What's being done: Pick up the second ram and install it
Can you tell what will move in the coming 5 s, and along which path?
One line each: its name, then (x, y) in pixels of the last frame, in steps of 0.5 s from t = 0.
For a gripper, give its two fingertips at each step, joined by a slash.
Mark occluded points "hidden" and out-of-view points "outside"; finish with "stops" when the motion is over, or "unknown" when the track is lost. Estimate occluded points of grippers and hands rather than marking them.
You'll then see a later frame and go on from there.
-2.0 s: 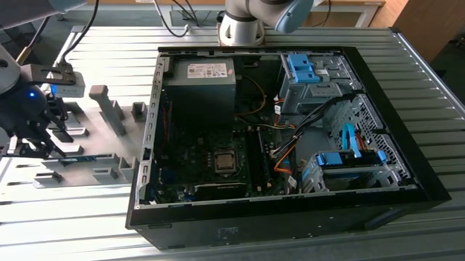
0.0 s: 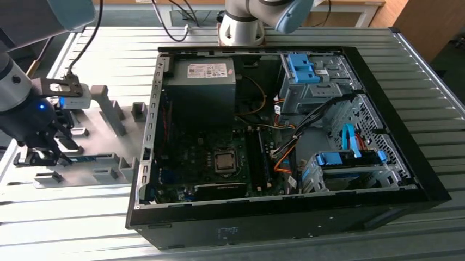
gripper: (74, 152)/(68, 167) (76, 154)/(69, 168) (76, 157)/(71, 167) (77, 158)/(72, 168) (78, 157)/(74, 168) (78, 158)/(74, 168) (78, 159)/(75, 166) stops

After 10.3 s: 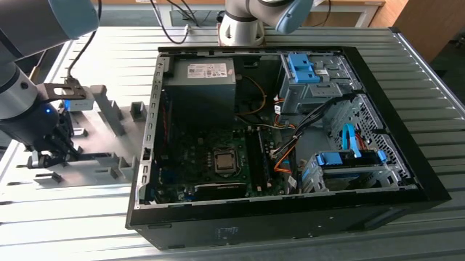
RAM stick: (76, 157) (74, 154) (71, 152) (68, 149) (65, 146) stops
gripper: (75, 161)/(75, 163) (73, 159)/(73, 161) (70, 156)/(70, 158) (67, 152)/(66, 154) (65, 150)/(64, 152) stops

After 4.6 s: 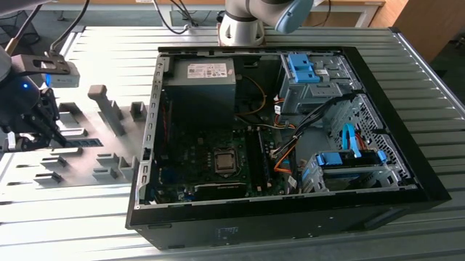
RAM stick: (63, 144) (63, 144) (63, 143) (62, 141) (61, 140) (60, 139) (59, 137) (57, 136) (56, 134) stops
gripper: (62, 148)/(62, 150) (62, 148)/(61, 150) (62, 148)/(61, 150) (60, 147)/(60, 149) (59, 145)/(59, 147) (58, 144)/(57, 146) (57, 143)/(56, 145) (55, 141)/(54, 143) (54, 140)/(53, 142) stops

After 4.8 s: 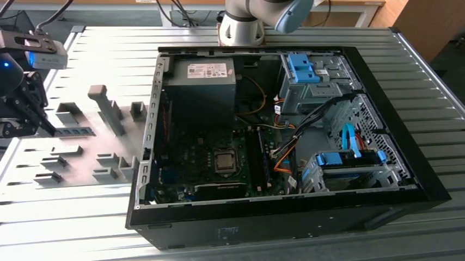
RAM stick: (54, 133) (53, 131) (52, 130) (50, 129) (49, 127) (48, 126) (46, 125) (45, 123) (43, 121) (42, 119) (41, 118)
gripper: (52, 138)/(51, 140) (50, 137)/(50, 139) (49, 135)/(48, 137) (48, 134)/(47, 136) (46, 132)/(45, 135) (45, 131)/(44, 133) (43, 130)/(42, 132) (42, 128)/(41, 130) (40, 127)/(40, 129) (39, 126)/(38, 128) (37, 124)/(37, 126)

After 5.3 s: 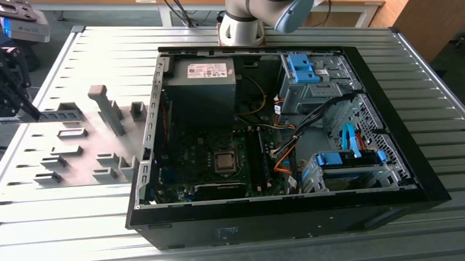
RAM stick: (40, 117) (39, 116) (38, 115) (38, 114) (37, 113) (36, 113) (36, 112) (35, 111) (35, 111) stops
gripper: (37, 123)/(36, 125) (35, 122)/(34, 124) (34, 120)/(33, 123) (34, 120)/(33, 122) (33, 120)/(32, 122) (33, 119)/(32, 121) (32, 118)/(31, 120) (31, 117)/(30, 120) (30, 117)/(29, 119) (29, 115)/(28, 117) (26, 113)/(25, 115)

